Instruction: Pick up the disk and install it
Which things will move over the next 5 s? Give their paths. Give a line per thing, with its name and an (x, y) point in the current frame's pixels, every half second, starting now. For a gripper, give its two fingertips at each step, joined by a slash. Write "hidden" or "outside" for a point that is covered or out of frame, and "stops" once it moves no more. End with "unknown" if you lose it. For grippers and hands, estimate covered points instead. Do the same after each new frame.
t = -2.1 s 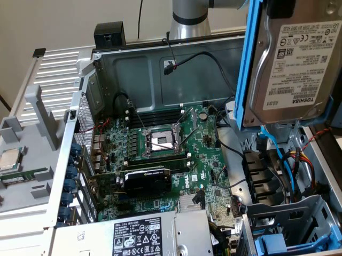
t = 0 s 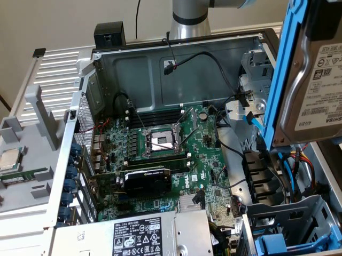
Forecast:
hard drive in blue caddy: (328, 72) (328, 72) (329, 72) (329, 72) (328, 72) (328, 75) (328, 82) (328, 90) (329, 97) (329, 105) (330, 113)
black robot gripper: (321, 41)/(317, 34) (321, 41)/(317, 34) (321, 41)/(317, 34) (321, 41)/(317, 34) (321, 42)/(317, 35) (321, 47)/(318, 40) (322, 58)/(318, 51) (322, 69)/(318, 62) (322, 81)/(318, 73) (322, 92)/(319, 84) (323, 102)/(319, 93)

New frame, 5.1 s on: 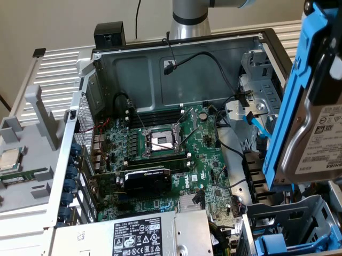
hard drive in blue caddy: (330, 114) (330, 115) (330, 116) (331, 117) (330, 119) (329, 120) (327, 125) (326, 130) (325, 136) (324, 141) (322, 145)
black robot gripper: (323, 104)/(320, 95) (323, 105)/(320, 97) (323, 107)/(320, 98) (324, 108)/(320, 99) (323, 110)/(319, 101) (322, 111)/(318, 103) (319, 118)/(315, 110) (317, 126)/(313, 117) (316, 133)/(312, 124) (315, 140)/(311, 131) (313, 145)/(309, 136)

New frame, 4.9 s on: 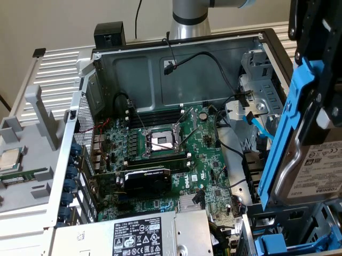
hard drive in blue caddy: (322, 144) (320, 147) (319, 150) (318, 151) (318, 151) (318, 154) (318, 157) (317, 160) (316, 163) stops
black robot gripper: (314, 145)/(310, 135) (311, 148)/(307, 139) (309, 153)/(305, 143) (309, 153)/(305, 144) (308, 154)/(305, 145) (308, 157)/(305, 148) (308, 161)/(305, 152) (307, 164)/(304, 155) (306, 166)/(302, 157) stops

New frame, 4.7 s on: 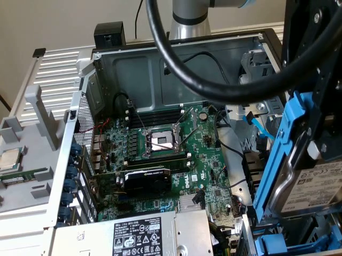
hard drive in blue caddy: (316, 163) (313, 165) (312, 165) (312, 166) (312, 167) (311, 167) (311, 168) (310, 170) (308, 172) stops
black robot gripper: (306, 167)/(302, 158) (303, 169)/(300, 160) (302, 170)/(299, 161) (301, 171)/(298, 162) (301, 172)/(298, 163) (301, 173)/(297, 164) (300, 174)/(297, 165) (298, 176)/(295, 167) (297, 179)/(294, 170) stops

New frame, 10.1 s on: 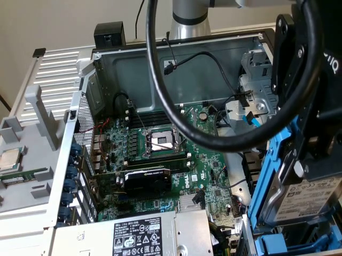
hard drive in blue caddy: (304, 178) (303, 179) (303, 179) (303, 179) (304, 179) (303, 180) (303, 180) (302, 182) (302, 183) stops

